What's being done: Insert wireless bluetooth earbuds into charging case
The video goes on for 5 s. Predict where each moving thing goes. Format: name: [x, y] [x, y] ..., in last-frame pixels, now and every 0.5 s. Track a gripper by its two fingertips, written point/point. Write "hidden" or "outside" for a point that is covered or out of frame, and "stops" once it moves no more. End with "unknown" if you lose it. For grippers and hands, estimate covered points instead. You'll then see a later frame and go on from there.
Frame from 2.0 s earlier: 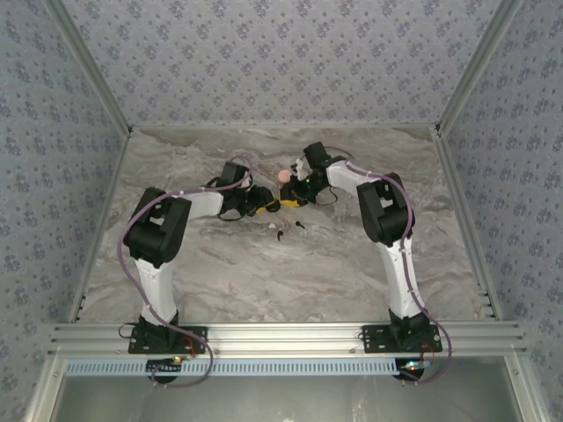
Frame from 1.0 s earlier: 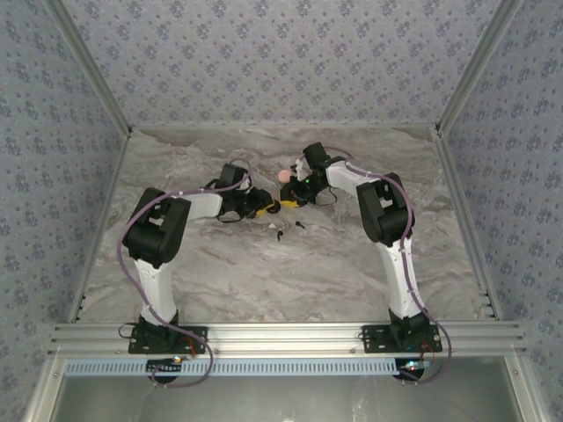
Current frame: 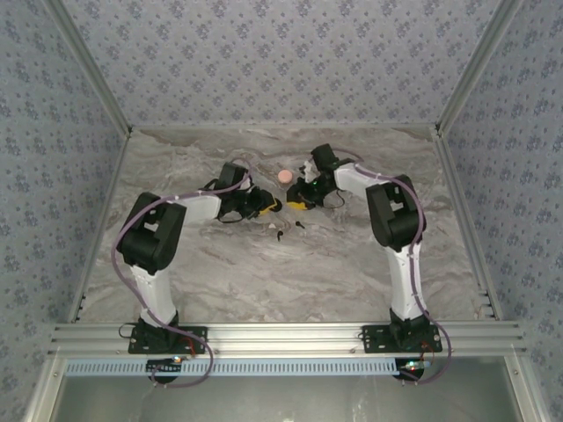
black round charging case: [275, 205] [282, 186] [289, 177] [293, 177] [293, 169] [291, 161] [287, 153] [286, 153] [285, 153] [284, 156] [285, 164]
robot's left gripper: [272, 206]/[276, 203] [279, 188]/[282, 185] [286, 178]/[288, 176] [291, 177]/[293, 175] [290, 176]/[295, 173] [281, 158]/[287, 154] [283, 156]/[288, 153] [284, 154]/[288, 152] [284, 154]/[288, 152] [284, 156]/[287, 156] [280, 161]/[284, 164]
robot's right gripper: [287, 203]/[292, 205] [304, 179]/[310, 182] [299, 176]/[306, 180] [295, 174]/[300, 177] [296, 172]/[298, 174] [300, 153]/[302, 154] [292, 151]/[294, 152] [291, 151]/[292, 152] [290, 151]/[291, 152] [290, 156]/[296, 158] [309, 166]/[319, 164]

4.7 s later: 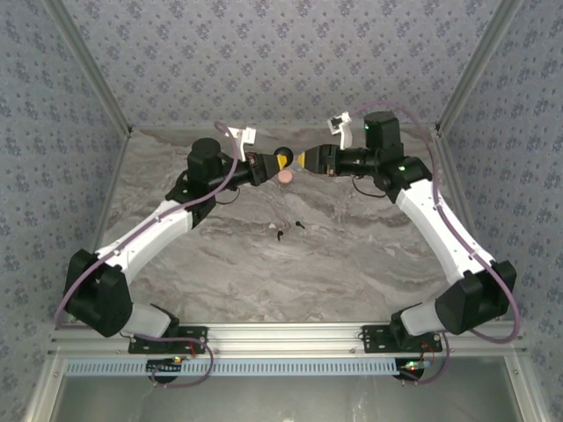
black round charging case: [283, 157] [286, 169] [290, 176] [293, 180] [297, 184] [295, 191] [290, 200] [284, 208] [280, 211] stops
robot's left gripper: [281, 157]/[285, 158] [284, 166]/[287, 170] [290, 173]/[293, 178] [294, 178]/[295, 182] [296, 185]/[297, 189] [295, 187]/[297, 192] [288, 190]/[290, 195] [281, 209]/[282, 214] [276, 212]/[278, 216] stops
robot's right gripper: [299, 160]/[308, 160] [308, 172]/[318, 169] [301, 178]/[311, 173] [301, 177]/[312, 173] [306, 173]/[319, 169] [322, 170]/[336, 170] [320, 207]/[332, 208] [301, 229]/[311, 228] [295, 221]/[304, 219] [294, 224]/[303, 221] [297, 227]/[304, 224]

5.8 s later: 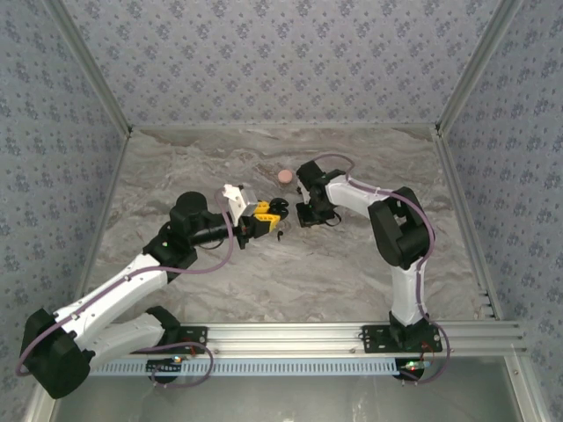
robot's right gripper: [306, 225]/[310, 224] [302, 225]/[313, 224] [302, 220]/[313, 218] [301, 220]/[311, 218] [303, 221]/[311, 219] [302, 223]/[310, 220] [303, 222]/[310, 220] [305, 223]/[309, 221] [306, 221]/[311, 220] [303, 202]/[307, 201] [300, 189]/[304, 188]

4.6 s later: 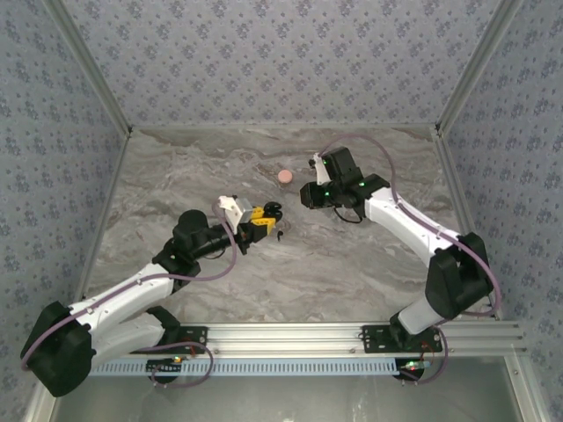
black round charging case: [273, 212] [271, 209] [272, 205] [271, 201] [270, 199] [269, 197] [269, 196] stops
robot's left gripper: [270, 213]/[273, 217] [269, 210]/[272, 214] [270, 206]/[273, 210] [269, 203]/[272, 206] [268, 200]/[272, 203] [268, 198]/[271, 201] stops
robot's right gripper: [303, 197]/[307, 197] [299, 187]/[303, 186] [286, 185]/[290, 184] [277, 185]/[281, 184] [272, 185]/[277, 184] stops

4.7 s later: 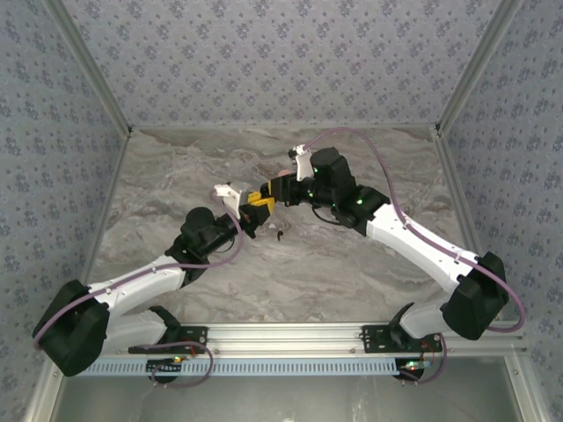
black round charging case: [268, 193] [267, 192] [265, 193] [261, 194] [255, 197] [251, 199] stops
black earbud: hidden hidden hidden [266, 196] [260, 199] [255, 201] stops
black earbud: [280, 235] [280, 235] [280, 235] [280, 235] [280, 235] [280, 235] [280, 235] [280, 235] [280, 235] [289, 235] [296, 235]
robot's left gripper: [267, 194]/[271, 197] [266, 193]/[270, 195] [266, 193]/[269, 195] [260, 197]/[263, 200] [253, 199]/[257, 202] [247, 201]/[251, 204] stops
robot's right gripper: [269, 185]/[274, 184] [269, 190]/[277, 187] [269, 192]/[284, 188] [293, 187]/[308, 184] [287, 223]/[300, 221] [277, 231]/[286, 231] [279, 233]/[287, 233] [276, 234]/[286, 233] [276, 234]/[284, 234] [289, 234]/[294, 233] [302, 233]/[309, 232]

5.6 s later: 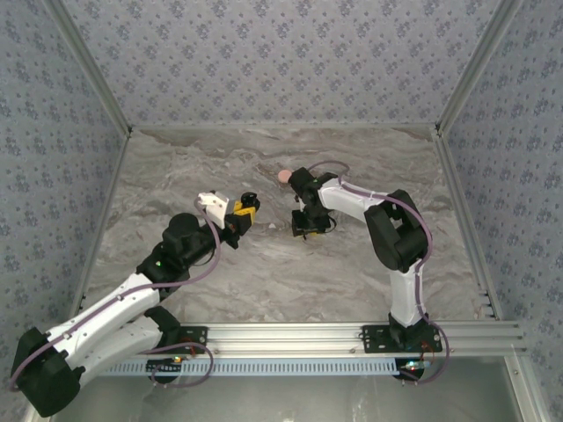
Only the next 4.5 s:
black earbud: [304, 235] [304, 235] [304, 235] [304, 235] [304, 235] [304, 235] [304, 236] [304, 236] [305, 229] [307, 222]
robot's right gripper: [300, 236]/[310, 234] [299, 230]/[310, 230] [300, 231]/[309, 230] [300, 232]/[309, 232] [301, 233]/[309, 232] [300, 233]/[309, 232] [300, 234]/[308, 233] [302, 235]/[307, 234] [306, 225]/[311, 225] [307, 219]/[311, 219]

